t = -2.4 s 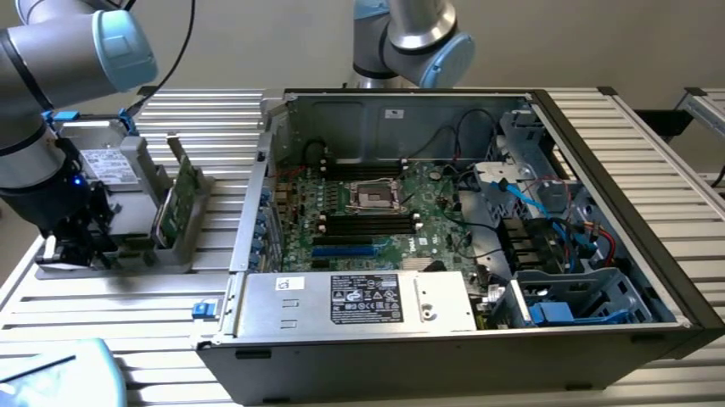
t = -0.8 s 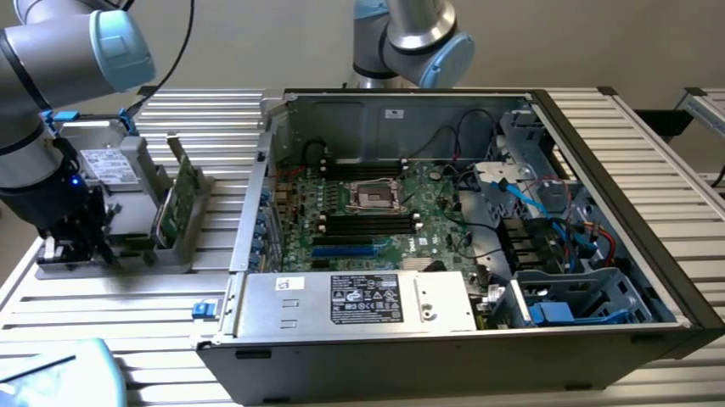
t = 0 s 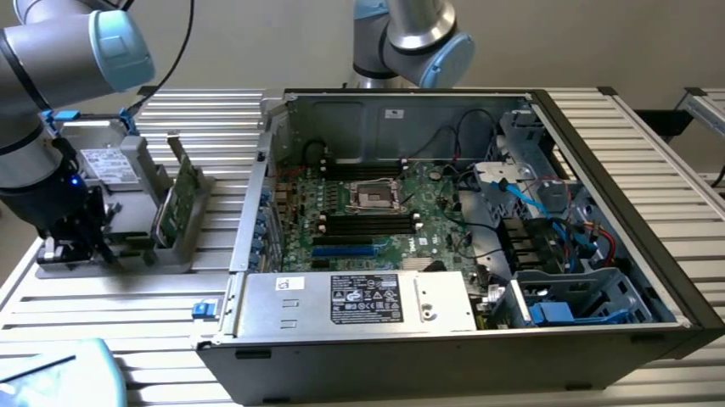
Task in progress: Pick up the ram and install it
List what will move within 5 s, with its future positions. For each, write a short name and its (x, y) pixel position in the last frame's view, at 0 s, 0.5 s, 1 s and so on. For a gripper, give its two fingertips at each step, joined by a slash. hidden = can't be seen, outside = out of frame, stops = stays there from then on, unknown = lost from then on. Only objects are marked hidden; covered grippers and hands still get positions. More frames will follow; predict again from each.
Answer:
green RAM stick: (95, 258) (94, 256) (93, 255) (91, 252) (85, 246) (80, 241) (75, 235) (66, 226) (61, 218) (64, 207) (66, 197)
gripper: (101, 258)/(100, 260) (101, 258)/(100, 260) (101, 258)/(100, 260) (98, 254)/(97, 257) (95, 249)/(94, 252) (91, 244)/(90, 246) (86, 236)/(85, 238) (80, 226)/(78, 229) (75, 216)/(74, 218) (78, 206)/(77, 208) (80, 196)/(79, 199)

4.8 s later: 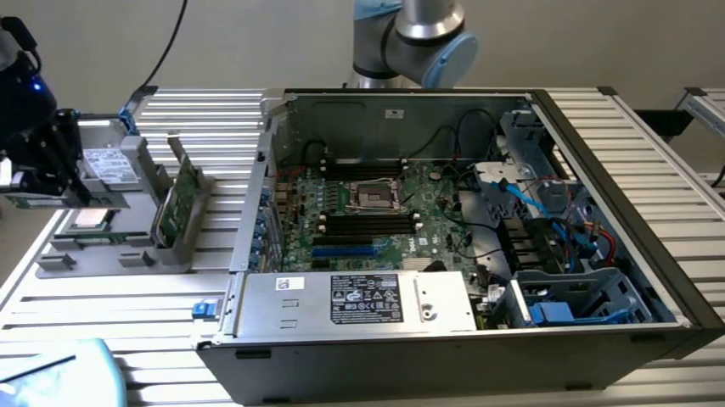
green RAM stick: (66, 200) (65, 192) (65, 184) (65, 176) (55, 167) (52, 159) (58, 152) (72, 148) (91, 145) (110, 143) (130, 141)
gripper: (79, 200)/(78, 202) (81, 191)/(80, 193) (83, 183)/(82, 185) (82, 175)/(81, 178) (70, 166)/(68, 169) (61, 157)/(59, 159) (69, 149)/(68, 152) (86, 146)/(84, 149) (105, 145)/(104, 148) (126, 143)/(125, 146) (149, 141)/(148, 144)

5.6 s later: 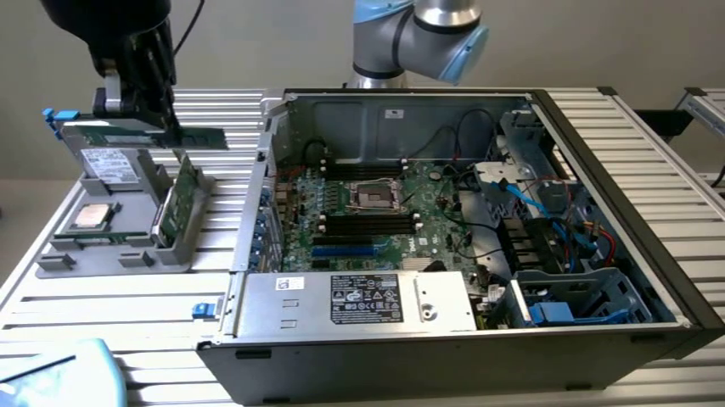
green RAM stick: (154, 138) (174, 136) (195, 134) (215, 132) (236, 130) (261, 134) (286, 138) (312, 141) (329, 145) (345, 150) (361, 155)
gripper: (172, 137)/(171, 140) (189, 132)/(188, 135) (208, 129)/(207, 132) (231, 129)/(231, 132) (254, 129)/(254, 133) (278, 133)/(278, 136) (302, 137)/(302, 141) (326, 141)/(326, 144) (345, 144)/(345, 147) (357, 149)/(358, 152) (373, 154)/(373, 157)

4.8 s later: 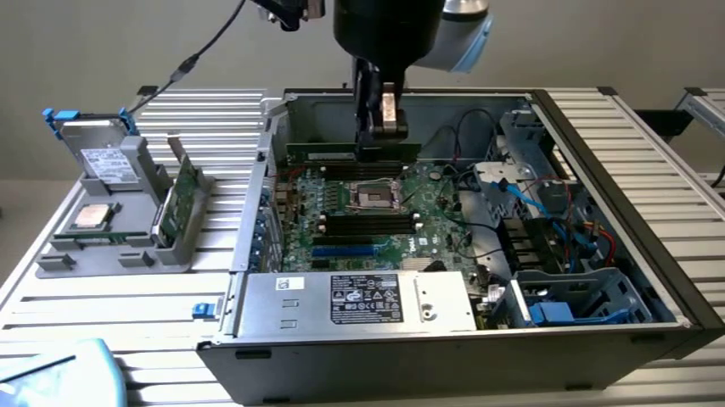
green RAM stick: (353, 153) (372, 158) (390, 161) (408, 164) (407, 165) (404, 165) (400, 166) (392, 167) (387, 170) (385, 172) (384, 175)
gripper: (366, 152)/(367, 155) (383, 157)/(384, 160) (403, 161)/(404, 164) (418, 162)/(419, 165) (416, 163)/(417, 165) (414, 164)/(415, 167) (411, 164)/(412, 167) (398, 164)/(399, 167) (396, 168)/(397, 171) (395, 171)/(395, 173) (393, 175)/(394, 177)

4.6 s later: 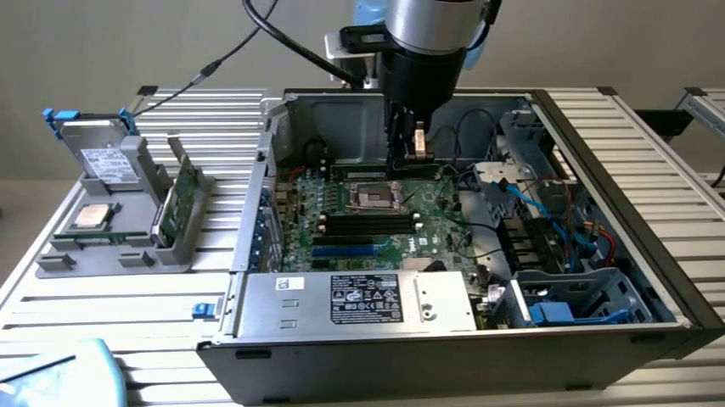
green RAM stick: (385, 173) (383, 176) (381, 179) (380, 182) (378, 184) (378, 184) (378, 184) (378, 183) (378, 184) (376, 186) (375, 190)
gripper: (394, 172)/(395, 174) (393, 176)/(393, 178) (391, 179)/(391, 182) (389, 183)/(390, 186) (389, 184)/(389, 186) (389, 182)/(389, 185) (389, 182)/(389, 185) (389, 182)/(389, 185) (388, 183)/(389, 185) (386, 185)/(387, 187) (384, 189)/(384, 191)

